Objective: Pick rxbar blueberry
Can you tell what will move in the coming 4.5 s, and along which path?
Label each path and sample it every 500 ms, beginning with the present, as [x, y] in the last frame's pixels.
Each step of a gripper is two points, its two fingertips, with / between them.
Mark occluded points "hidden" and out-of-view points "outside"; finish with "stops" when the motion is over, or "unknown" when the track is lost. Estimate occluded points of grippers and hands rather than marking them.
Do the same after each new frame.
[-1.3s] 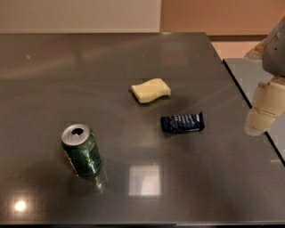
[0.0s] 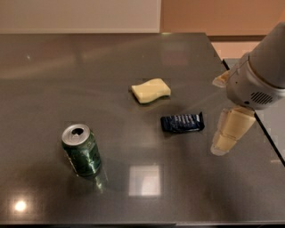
dark blue snack bar: [183, 123] [183, 123] [183, 123] [183, 123] [183, 123] [181, 122] [180, 122] [178, 117] [180, 98] [183, 83]
robot gripper: [218, 152]/[214, 83] [209, 152]/[207, 89] [200, 153]/[200, 95] [192, 152]/[194, 100] [188, 148]/[190, 106] [187, 140]/[188, 108] [186, 133]/[186, 110] [185, 124]/[184, 108] [188, 105]/[186, 89] [191, 90]/[188, 75]

